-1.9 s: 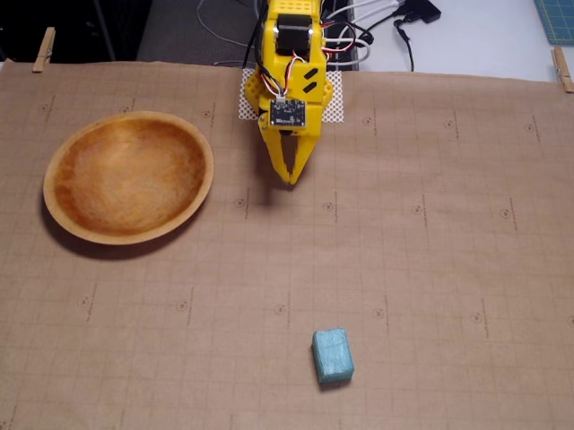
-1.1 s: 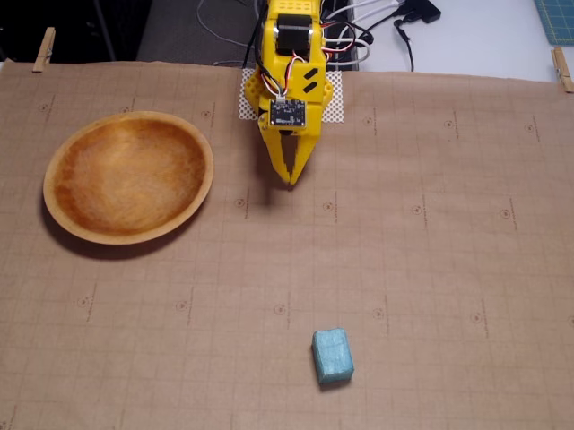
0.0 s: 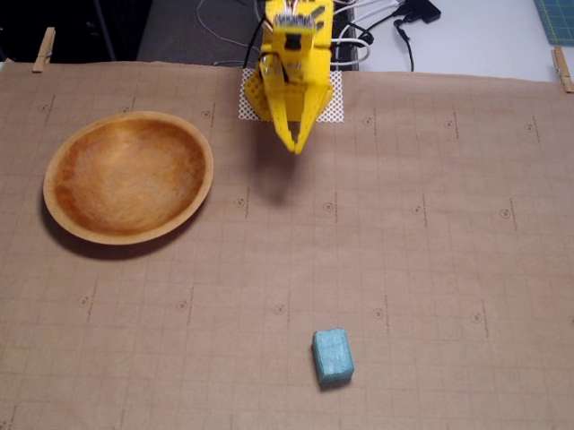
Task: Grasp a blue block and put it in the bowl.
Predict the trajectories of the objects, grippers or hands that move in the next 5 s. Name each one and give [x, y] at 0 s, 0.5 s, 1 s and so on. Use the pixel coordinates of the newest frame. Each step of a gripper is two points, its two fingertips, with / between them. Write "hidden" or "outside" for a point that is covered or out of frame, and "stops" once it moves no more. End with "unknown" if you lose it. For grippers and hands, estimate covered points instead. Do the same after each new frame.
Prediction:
gripper: [295, 155]/[295, 155] [287, 135]/[270, 133] [285, 113]/[215, 106] [313, 181]/[241, 181] [345, 246]/[280, 254] [340, 276]/[279, 283] [343, 302]/[283, 310] [362, 324]/[303, 335] [368, 335]/[310, 347] [362, 348]/[304, 358] [363, 356]/[305, 366]

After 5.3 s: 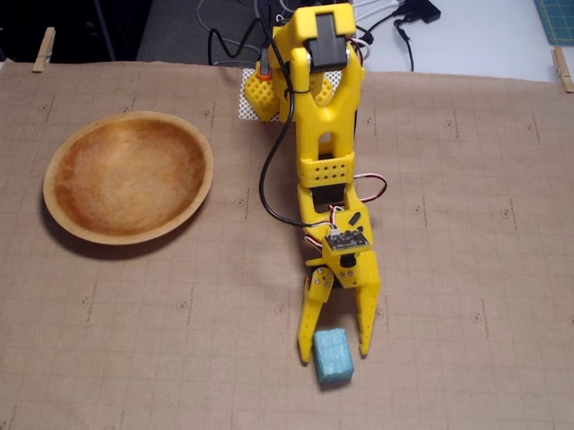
blue block: [333, 356] [343, 359] [351, 359] [350, 348] [349, 338] [328, 304] [287, 264] [193, 222] [127, 198] [128, 194] [120, 169]
gripper: [363, 356]/[309, 366] [364, 358]/[333, 363] [364, 358]/[340, 362] [356, 359]/[336, 362] [358, 342]/[337, 345] [354, 309]/[333, 312] [307, 268]/[283, 267] [204, 228]/[182, 221] [137, 205]/[120, 194] [149, 204]/[133, 194] [133, 177]/[120, 165]

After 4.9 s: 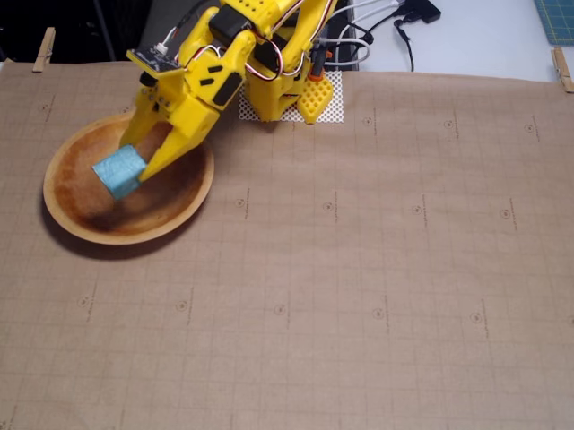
blue block: [121, 171] [115, 159] [127, 173] [126, 181] [135, 183] [143, 185] stops
gripper: [136, 181]/[123, 169] [130, 168]/[118, 155] [142, 179]/[130, 167] [142, 188]/[127, 175] [144, 187]/[106, 154] [141, 182]/[105, 152] [169, 136]/[130, 111] [223, 137]/[206, 131] [272, 142]/[272, 142] [287, 161]/[287, 161] [286, 176]/[286, 176]

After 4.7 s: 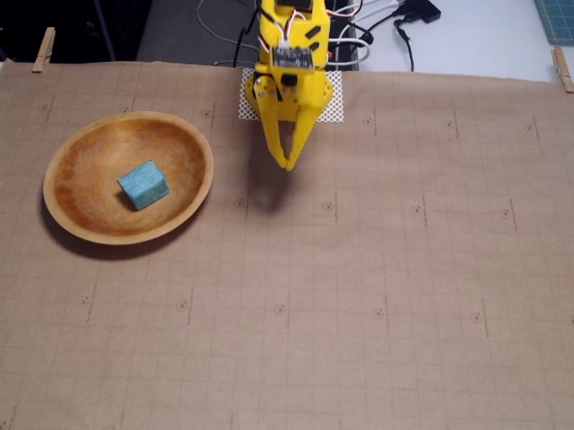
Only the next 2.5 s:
gripper: [286, 170]/[286, 170] [286, 176]/[286, 176] [290, 183]/[290, 183] [290, 192]/[290, 192] [290, 184]/[290, 184] [290, 184]/[290, 184]

